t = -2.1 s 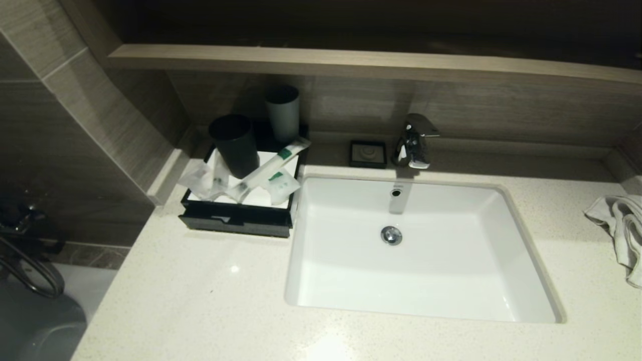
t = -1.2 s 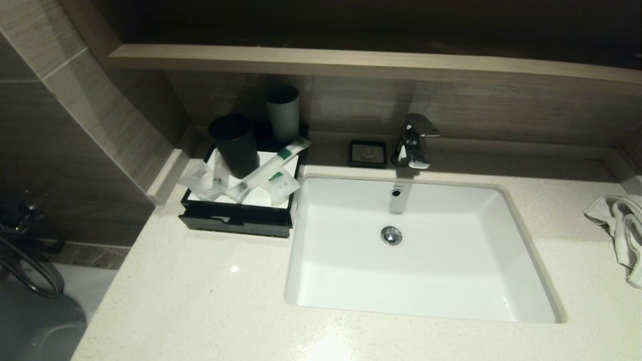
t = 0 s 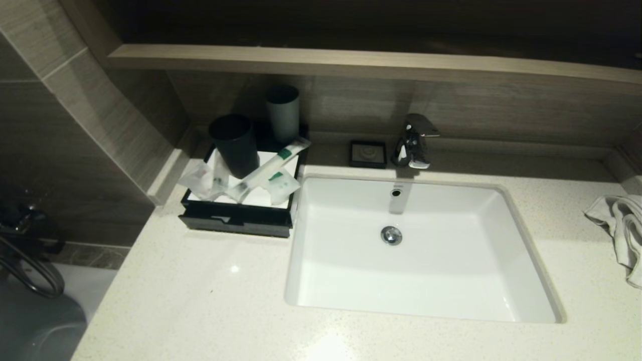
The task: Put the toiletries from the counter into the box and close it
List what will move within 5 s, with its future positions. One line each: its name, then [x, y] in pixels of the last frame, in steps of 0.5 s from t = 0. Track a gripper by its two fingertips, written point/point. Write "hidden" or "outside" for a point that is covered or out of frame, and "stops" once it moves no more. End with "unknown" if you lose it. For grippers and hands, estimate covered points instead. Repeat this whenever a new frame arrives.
robot's left gripper: outside outside outside outside outside outside outside outside [38, 263]/[40, 264] [113, 256]/[115, 256] [168, 241]/[170, 241]

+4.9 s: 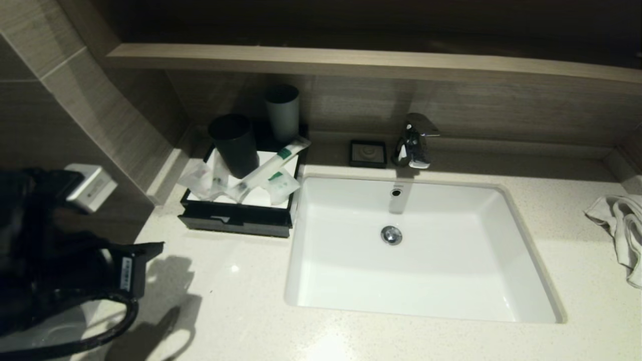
black box drawer: [243, 191] [243, 191] [243, 191] [243, 191] [243, 191] [243, 191] [243, 191] [243, 191] [243, 192] [241, 197] [238, 206]
robot's left gripper: [156, 244]/[158, 244] [188, 236]/[189, 237] [216, 241]/[218, 241] [231, 238]/[233, 238] [234, 228]/[235, 228] [229, 223]/[231, 223] [233, 224]/[234, 224] [235, 220]/[237, 220] [237, 218]/[238, 218] [235, 220]/[236, 220] [230, 233]/[232, 233]

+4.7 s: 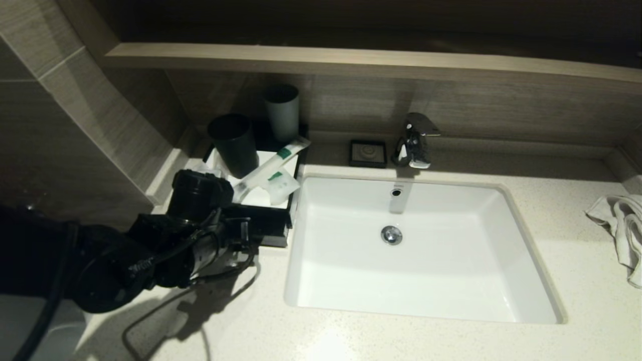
black box drawer: [241, 200] [237, 209] [232, 224] [222, 249] [218, 260] stops
wrapped beige comb: hidden hidden hidden [219, 245] [215, 256] stops
robot's left gripper: [233, 226]/[234, 226] [228, 236]/[229, 236] [220, 254]/[221, 254] [208, 286]/[210, 286] [199, 294]/[200, 294] [209, 263]/[211, 263] [224, 226]/[226, 226] [230, 198]/[232, 198] [225, 186]/[243, 187] [223, 182]/[264, 185] [225, 180]/[273, 185]

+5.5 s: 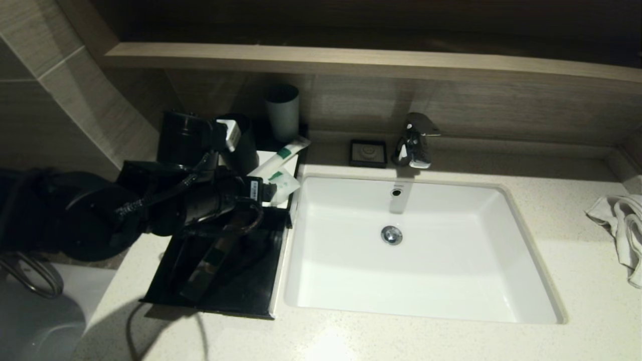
wrapped toothbrush: [267, 169] [269, 169] [271, 168] [270, 167] [261, 167] [249, 164] [222, 170] [181, 212] [134, 275] [150, 284] [175, 266]
robot's left gripper: [225, 181]/[275, 187] [226, 185]/[277, 191] [236, 186]/[266, 189] [249, 189]/[251, 189] [245, 184]/[246, 184] [222, 178]/[224, 178] [180, 184]/[181, 184] [115, 229]/[117, 230] [54, 305]/[56, 306] [78, 319]/[80, 319] [128, 286]/[130, 286]

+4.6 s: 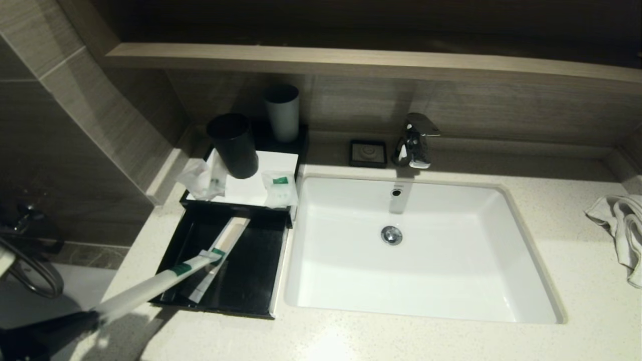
wrapped toothbrush: [154, 286] [181, 261] [199, 248] [211, 246] [218, 246] stops
robot's left gripper: [87, 313]/[89, 313] [137, 280]/[138, 280] [166, 266]/[167, 267] [190, 268]/[191, 269] [204, 267]/[206, 267] [194, 255]/[224, 259] [193, 214]/[242, 218] [226, 179]/[279, 181] [250, 189]/[303, 195] [259, 191]/[303, 197] [279, 195]/[280, 195]

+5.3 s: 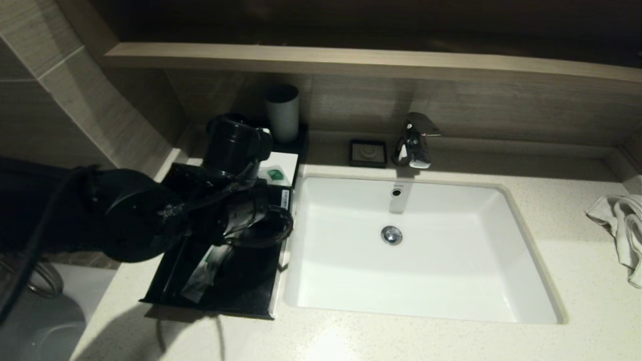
small white packet with green label: [274, 183] [245, 201] [235, 243] [246, 248] [257, 254] stops
robot's left gripper: [275, 194]/[276, 194] [242, 212]/[244, 212] [231, 256]/[233, 257] [254, 261]/[256, 261] [243, 254]/[275, 261] [215, 216]/[250, 219] [197, 182]/[199, 182] [185, 174]/[187, 174] [168, 183]/[201, 178] [164, 193]/[211, 186] [177, 193]/[203, 189]

